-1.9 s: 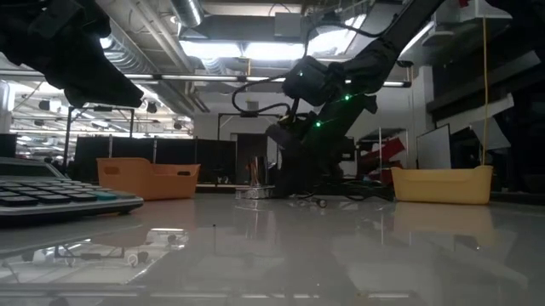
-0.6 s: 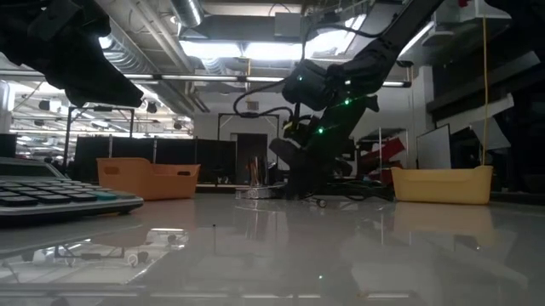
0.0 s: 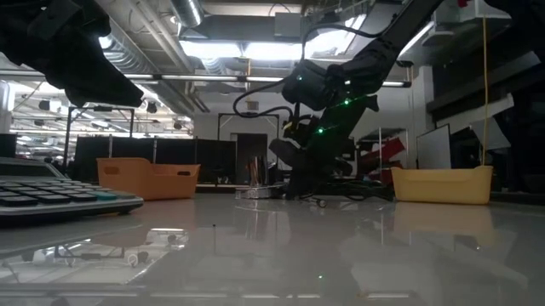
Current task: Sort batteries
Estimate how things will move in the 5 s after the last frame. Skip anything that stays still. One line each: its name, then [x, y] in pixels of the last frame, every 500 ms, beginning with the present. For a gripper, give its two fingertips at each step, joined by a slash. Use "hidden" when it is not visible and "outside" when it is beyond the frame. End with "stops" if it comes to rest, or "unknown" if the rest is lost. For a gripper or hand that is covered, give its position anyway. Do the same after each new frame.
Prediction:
small cylindrical battery: [289, 196] [289, 196] [299, 185] [344, 174] [389, 163] [433, 152] hidden hidden hidden hidden hidden
robot's left gripper: [142, 101]/[142, 94] [142, 101]/[142, 94] [142, 101]/[142, 94] [142, 101]/[142, 95] [142, 101]/[141, 95] [141, 102]/[141, 96] [140, 103]/[140, 98] [140, 104]/[140, 98] [142, 99]/[141, 95] [129, 84]/[128, 80] [136, 83]/[132, 75]
robot's right gripper: [294, 197]/[295, 197] [294, 196]/[295, 196] [305, 182]/[306, 182] [322, 149]/[322, 149] [386, 131]/[386, 131] [440, 144]/[440, 143] [470, 157]/[469, 156] [466, 155]/[461, 150] [412, 115]/[414, 113] [384, 107]/[385, 108] [354, 94]/[353, 99]

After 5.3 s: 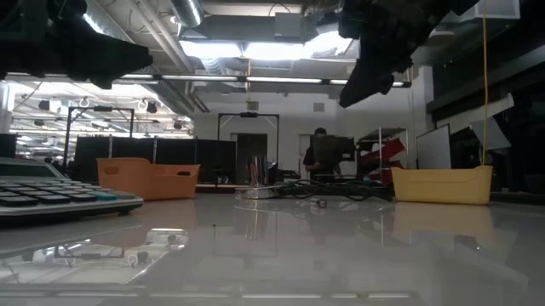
small cylindrical battery: [321, 203] [321, 203] [321, 203] [323, 203] [325, 203] [323, 202] [322, 202] [324, 198] [355, 179] [404, 143] hidden
robot's left gripper: [150, 59]/[146, 52] [158, 66]/[153, 62] [161, 88]/[158, 87] [153, 84]/[149, 83] [143, 72]/[141, 71] [143, 77]/[141, 73] stops
robot's right gripper: [345, 95]/[345, 100] [342, 136]/[345, 144] [324, 173]/[332, 177] [315, 190]/[323, 193] [316, 205]/[326, 206] [321, 206]/[325, 207] [323, 207]/[324, 207] [323, 204]/[325, 204] [354, 186]/[355, 186] [415, 132]/[415, 132] [437, 130]/[437, 129]

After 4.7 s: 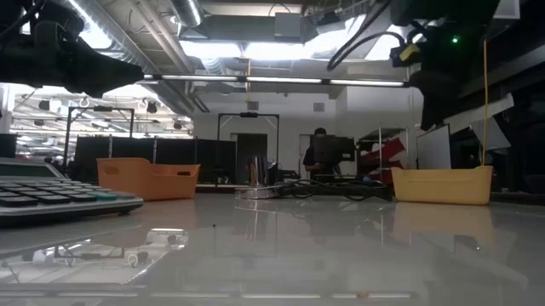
robot's right gripper: [430, 124]/[430, 123] [451, 145]/[452, 144] [447, 156]/[449, 150] [442, 135]/[444, 130] [410, 73]/[408, 79] [442, 42]/[433, 53] [456, 34]/[445, 46] [465, 46]/[449, 57] [457, 85]/[443, 91] [459, 86]/[445, 92] [461, 66]/[447, 74]

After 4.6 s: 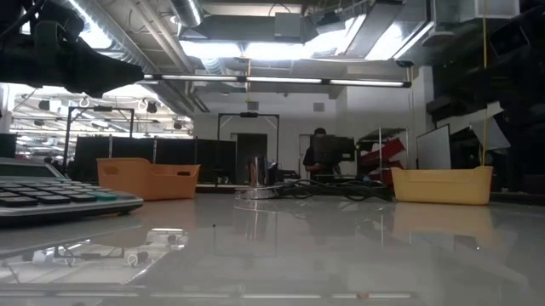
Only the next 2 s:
robot's right gripper: [459, 84]/[445, 90] [462, 62]/[448, 70] stops

